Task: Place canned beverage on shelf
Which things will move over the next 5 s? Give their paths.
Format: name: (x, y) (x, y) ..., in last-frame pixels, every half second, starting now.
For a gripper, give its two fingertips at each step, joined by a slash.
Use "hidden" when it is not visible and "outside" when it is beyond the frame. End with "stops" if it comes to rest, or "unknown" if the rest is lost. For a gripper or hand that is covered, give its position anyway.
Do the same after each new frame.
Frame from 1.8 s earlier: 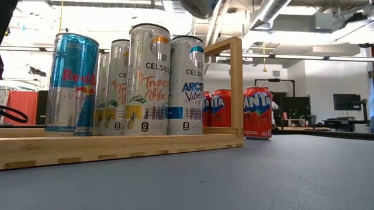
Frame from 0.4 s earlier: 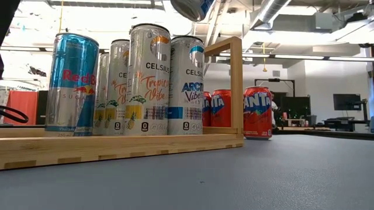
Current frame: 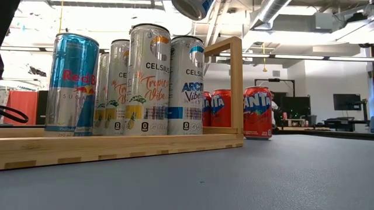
blue and silver Red Bull can: (196, 3) (199, 2) (199, 2) (198, 2) (235, 4) (238, 2) (236, 1) (235, 1) (235, 1) (234, 1) hidden

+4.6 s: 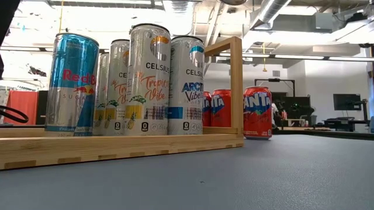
blue and silver Red Bull can: (234, 1) hidden hidden (111, 1) (100, 54) (101, 69) (103, 72) (99, 72) (93, 70) (88, 68) (87, 70)
robot's right gripper: outside outside outside outside outside (107, 31)/(98, 30) (93, 13)/(85, 15) (97, 21)/(89, 24) (97, 24)/(89, 27) (95, 25)/(88, 28) (95, 27)/(87, 31)

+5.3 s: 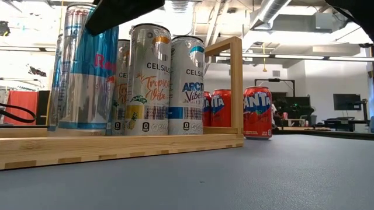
blue and silver Red Bull can: (88, 70) (88, 76) (87, 79) (87, 79) (89, 81) stops
robot's right gripper: (93, 27)/(85, 31) (93, 27)/(87, 33) (93, 31)/(91, 36) (91, 31)/(93, 37) (85, 27)/(92, 35) outside/(92, 3) outside outside (105, 2)/(105, 2) (94, 16)/(94, 16) outside

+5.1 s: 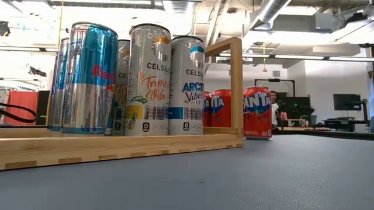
robot's right gripper: outside (121, 28)/(121, 28) (108, 27)/(108, 27) outside outside (249, 42)/(251, 47) (252, 75)/(251, 79) (253, 89)/(251, 90) (251, 92)/(250, 93) (256, 87)/(255, 88) (252, 79)/(249, 82)

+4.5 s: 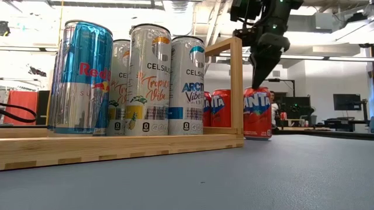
red Fanta can: (257, 113) (256, 113) (256, 113) (257, 112) (249, 63) hidden hidden hidden (13, 34) (18, 53) (26, 67)
robot's right gripper: (256, 87)/(255, 88) (252, 79)/(249, 82) (255, 102)/(252, 102) (255, 100)/(253, 100) (254, 57)/(255, 60) outside outside outside outside (30, 12)/(44, 20) (50, 32)/(57, 33)

